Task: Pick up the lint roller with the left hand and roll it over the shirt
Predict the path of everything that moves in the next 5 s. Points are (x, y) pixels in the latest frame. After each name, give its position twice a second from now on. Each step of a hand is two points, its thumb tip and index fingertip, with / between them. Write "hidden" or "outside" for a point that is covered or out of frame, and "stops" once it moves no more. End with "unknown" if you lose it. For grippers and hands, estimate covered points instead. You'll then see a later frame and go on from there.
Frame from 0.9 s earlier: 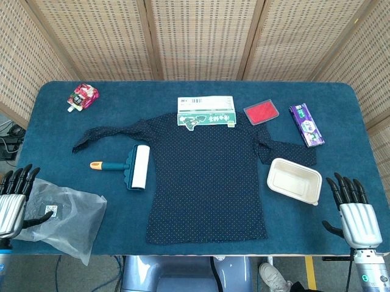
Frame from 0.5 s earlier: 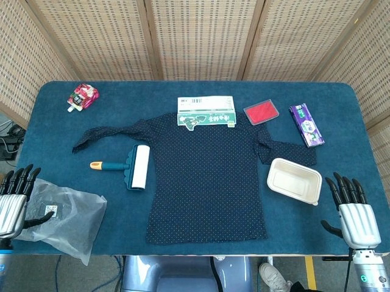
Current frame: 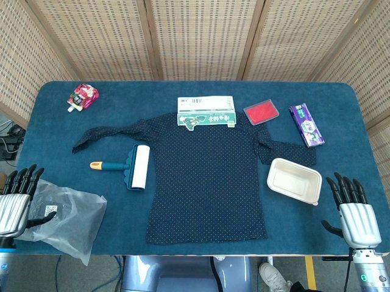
teal lint roller with white roll: (128, 167) (128, 167) (128, 167) (128, 167) (128, 167) (128, 167) (128, 167) (128, 167) (134, 163) (145, 159) (152, 159)
left robot hand: (56, 212)/(44, 168) (58, 203)/(44, 159) (77, 185)/(69, 151) (90, 174)/(89, 151) (96, 172)/(98, 153) (103, 173)/(105, 156) (109, 174)/(111, 158) (111, 174)/(113, 161) (114, 169)/(117, 157) (124, 163)/(129, 153) (135, 161)/(139, 152)
right robot hand: (322, 221)/(327, 178) (321, 220)/(327, 177) (320, 221)/(325, 177) (322, 220)/(327, 177) (321, 220)/(326, 177) (322, 220)/(327, 177) (324, 218)/(331, 176) (324, 217)/(332, 175) (326, 217)/(334, 174) (327, 216)/(337, 173) (330, 215)/(340, 172)

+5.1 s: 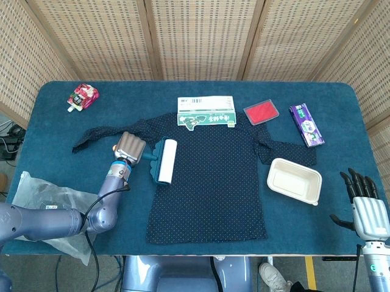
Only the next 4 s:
teal lint roller with white roll: (154, 159) (158, 163) (171, 166) (190, 169) (170, 167) (164, 167) (180, 169) (179, 169) (161, 163)
left robot hand: (136, 161)/(141, 152) (145, 165)/(149, 157) (160, 169)/(163, 160) (180, 172)/(182, 164) (160, 170)/(163, 162) (153, 169)/(156, 161) (170, 172)/(173, 164) (168, 172)/(171, 164) (146, 166)/(150, 158)
right robot hand: (330, 215)/(341, 172) (329, 216)/(339, 173) (327, 217)/(336, 173) (327, 217)/(337, 174) (326, 218)/(335, 175) (323, 219)/(331, 176) (323, 220)/(332, 176) (323, 220)/(331, 177) (322, 221)/(328, 177)

